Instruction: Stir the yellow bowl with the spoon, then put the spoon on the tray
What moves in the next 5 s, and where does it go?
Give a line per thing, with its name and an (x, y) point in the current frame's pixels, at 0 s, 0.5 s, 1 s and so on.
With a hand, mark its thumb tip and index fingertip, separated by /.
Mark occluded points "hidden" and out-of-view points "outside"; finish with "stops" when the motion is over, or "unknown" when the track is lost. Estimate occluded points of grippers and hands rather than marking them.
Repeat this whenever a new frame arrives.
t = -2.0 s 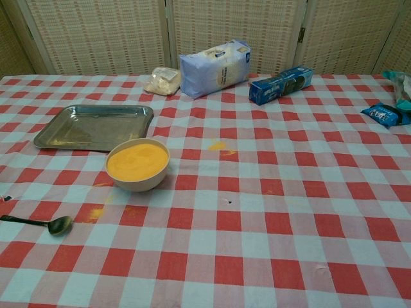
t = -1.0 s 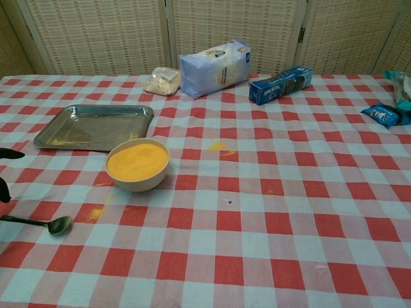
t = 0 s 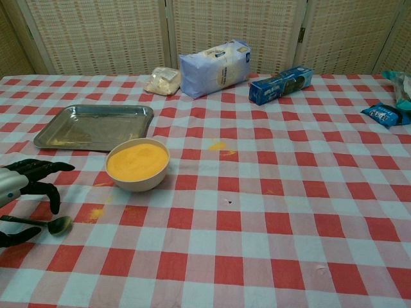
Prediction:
dark metal spoon: (42, 223) (42, 223) (42, 222) (43, 222) (41, 216) (31, 186) (57, 149) (117, 150) (139, 158) (131, 159) (125, 158)
left robot hand: (40, 229)/(55, 212) (44, 228)/(54, 217) (45, 225)/(48, 219) (45, 225)/(47, 219) (43, 219)/(44, 213) (33, 189)/(35, 183) (58, 152)/(59, 146) (117, 153)/(119, 147) (136, 159)/(138, 154) (128, 159)/(129, 154) (117, 152)/(131, 144)

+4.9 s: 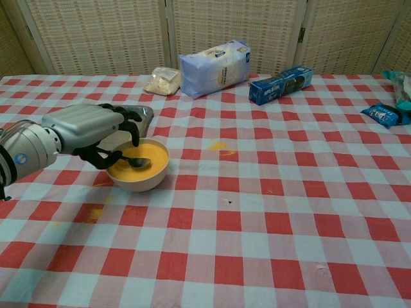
dark metal spoon: (125, 158) (125, 158) (125, 158) (125, 158) (125, 158) (125, 158) (126, 157) (124, 159) (119, 155) (114, 153) (112, 155)
left robot hand: (121, 153)/(136, 145) (100, 146)/(112, 139) (75, 153)/(91, 133) (89, 155)/(100, 141) (93, 153)/(100, 142) (94, 151)/(97, 144) (93, 151)/(94, 146) (92, 150)/(92, 145) (87, 145)/(88, 140) (82, 138)/(83, 132) (78, 135)/(80, 130)

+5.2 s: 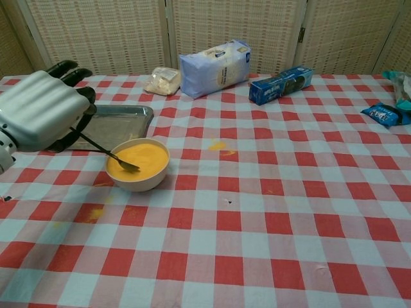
dark metal spoon: (111, 155) (122, 154) (124, 142) (123, 155) (125, 158) (127, 150) (127, 140) (134, 139) (134, 149) (125, 154) (128, 141)
left robot hand: (77, 135)/(79, 130) (89, 133)/(92, 127) (90, 124)/(93, 119) (89, 135)/(91, 129) (91, 138)/(94, 132) (94, 132)/(96, 126) (94, 124)/(96, 119) (103, 123)/(105, 117) (100, 134)/(103, 128) (91, 136)/(93, 130) (96, 123)/(98, 118)

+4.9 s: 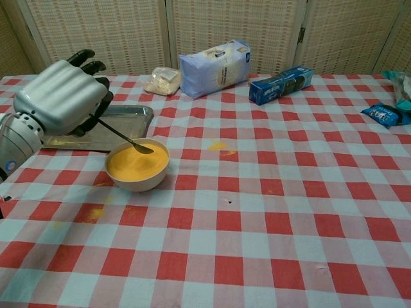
dark metal spoon: (127, 139) (130, 147) (121, 153) (110, 155) (112, 159) (119, 157) (121, 146) (116, 149) (110, 147) (106, 136) (109, 115)
left robot hand: (95, 121)/(97, 116) (98, 132)/(101, 127) (89, 136)/(91, 130) (78, 136)/(81, 130) (80, 140)/(82, 135) (90, 136)/(92, 131) (92, 129)/(94, 123) (87, 132)/(89, 127) (80, 128)/(83, 122) (75, 117)/(78, 112) (78, 104)/(81, 99)

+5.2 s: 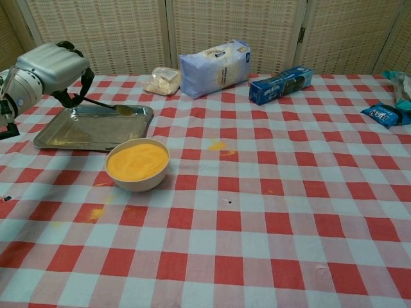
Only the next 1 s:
dark metal spoon: (110, 107) (119, 132) (119, 128)
left robot hand: (80, 99)/(82, 94) (86, 99)/(92, 83) (77, 107)/(82, 67)

